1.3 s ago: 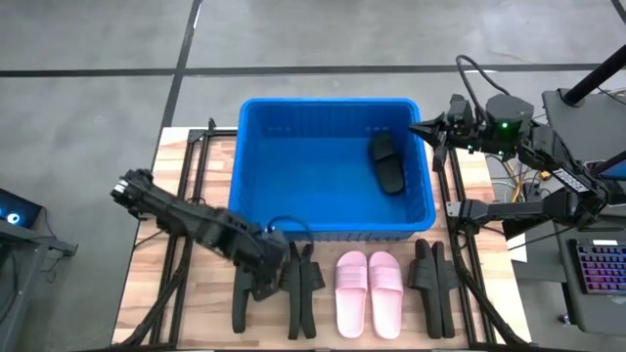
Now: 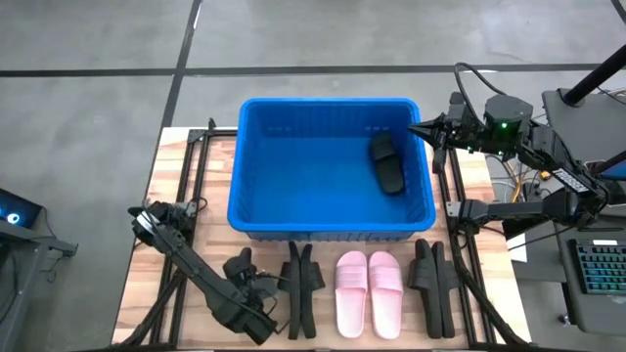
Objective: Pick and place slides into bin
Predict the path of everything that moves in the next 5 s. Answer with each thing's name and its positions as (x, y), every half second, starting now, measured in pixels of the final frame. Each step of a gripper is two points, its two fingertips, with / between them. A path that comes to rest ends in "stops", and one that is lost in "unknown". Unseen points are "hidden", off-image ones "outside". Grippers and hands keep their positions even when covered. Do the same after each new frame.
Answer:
black slide: (238, 288) (238, 288) (238, 288) (238, 288) (238, 288) (236, 288) (226, 298) (254, 301) (303, 214) (312, 187) (321, 161)
robot's left gripper: (248, 280)/(253, 296) (247, 285)/(251, 301) (247, 280)/(250, 296) (246, 272)/(249, 287) (249, 269)/(252, 281) (249, 273)/(249, 273) (242, 287)/(242, 287) (268, 272)/(268, 272) (298, 188)/(298, 188) (306, 135)/(306, 135) (318, 118)/(318, 118)
robot's right gripper: (408, 127)/(408, 127) (408, 127)/(408, 127) (408, 127)/(408, 127) (408, 127)/(408, 127) (408, 127)/(408, 127) (408, 127)/(408, 127) (408, 127)/(408, 127) (409, 127)/(409, 127) (406, 131)/(407, 129) (393, 138)/(396, 122) (359, 139)/(364, 125)

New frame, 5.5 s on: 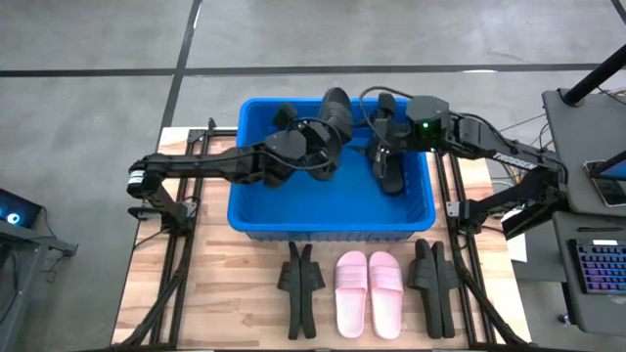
black slide: (331, 134) (341, 130) (348, 128) (353, 125) (360, 121) (370, 128) (381, 143) (388, 153) (388, 156) stops
robot's left gripper: (326, 117)/(326, 117) (330, 109)/(330, 109) (342, 116)/(342, 116) (343, 116)/(343, 116) (340, 112)/(348, 123) (300, 96)/(316, 115) (283, 101)/(298, 119) stops
robot's right gripper: (347, 145)/(349, 126) (353, 125)/(359, 108) (354, 118)/(361, 100) (361, 107)/(365, 98) (368, 100)/(368, 100) (385, 109)/(385, 109) (386, 129)/(386, 129) (386, 141)/(386, 141) (388, 148)/(388, 148) (392, 142)/(392, 140) (396, 146)/(396, 138)

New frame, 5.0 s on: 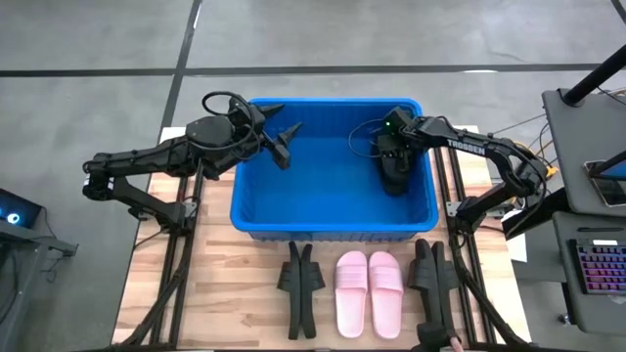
robot's left gripper: (283, 106)/(299, 122) (284, 106)/(299, 122) (284, 106)/(299, 122) (295, 118)/(307, 136) (290, 119)/(301, 135) (272, 128)/(283, 145) (262, 129)/(273, 147) stops
robot's right gripper: (396, 146)/(396, 138) (400, 144)/(401, 130) (392, 133)/(397, 120) (394, 133)/(398, 119) (411, 165)/(412, 150) (388, 208)/(388, 193) (385, 256)/(388, 241) (382, 288)/(386, 272) (382, 297)/(384, 281) (383, 293)/(384, 278) (387, 279)/(389, 269)

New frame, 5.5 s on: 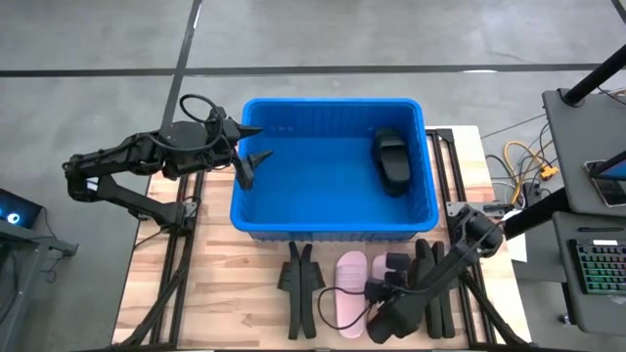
pink slide: (390, 295) (392, 299) (382, 268) (374, 219) (377, 160) (370, 154) (360, 158) stops
robot's left gripper: (262, 130)/(272, 149) (262, 130)/(272, 148) (262, 129)/(272, 148) (262, 129)/(273, 148) (262, 118)/(274, 135) (263, 113)/(278, 130) stops
robot's right gripper: (390, 276)/(390, 276) (392, 274)/(392, 274) (377, 241)/(377, 241) (369, 194)/(369, 194) (377, 134)/(377, 134) (367, 133)/(367, 133) (358, 139)/(358, 139) stops

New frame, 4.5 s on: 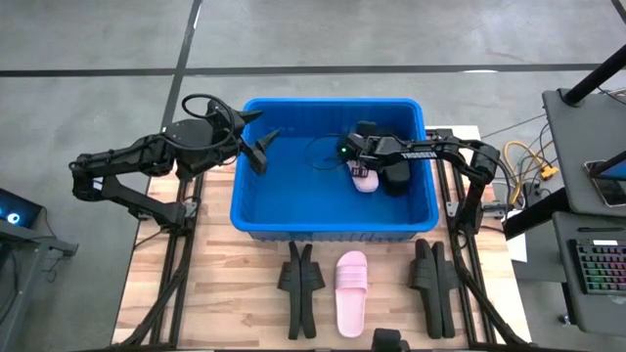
robot's left gripper: (262, 112)/(277, 129) (263, 112)/(277, 129) (263, 112)/(277, 129) (263, 112)/(277, 129) (262, 113)/(277, 130) (263, 113)/(278, 129) (258, 110)/(271, 128) (246, 116)/(256, 135) (253, 123)/(261, 143) (255, 128)/(262, 147) (254, 128)/(261, 148)
robot's right gripper: (360, 141)/(360, 141) (360, 141)/(360, 141) (361, 148)/(362, 137) (365, 153)/(366, 136) (355, 156)/(358, 141) (339, 152)/(344, 140) (331, 143)/(332, 133) (347, 199)/(348, 187) (354, 266)/(354, 254) (351, 285)/(354, 269) (354, 298)/(355, 280)

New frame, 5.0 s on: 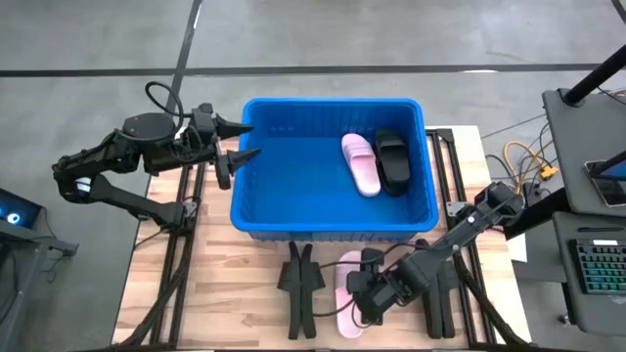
pink slide: (351, 293) (351, 293) (353, 293) (355, 292) (358, 272) (362, 246) (365, 213) (366, 165) (365, 154) stops
robot's left gripper: (254, 128)/(261, 148) (253, 131)/(260, 151) (253, 131)/(260, 150) (252, 131)/(260, 150) (252, 131)/(260, 150) (253, 131)/(260, 150) (253, 124)/(261, 144) (250, 118)/(259, 137) (248, 112)/(260, 129) (255, 113)/(269, 129) (255, 113)/(269, 129)
robot's right gripper: (354, 298)/(355, 280) (354, 289)/(352, 273) (352, 284)/(351, 270) (354, 279)/(354, 276) (360, 290)/(360, 290) (356, 257)/(356, 257) (361, 188)/(361, 188) (363, 144)/(363, 144) (360, 133)/(360, 133) (359, 132)/(359, 132) (360, 138)/(360, 138)

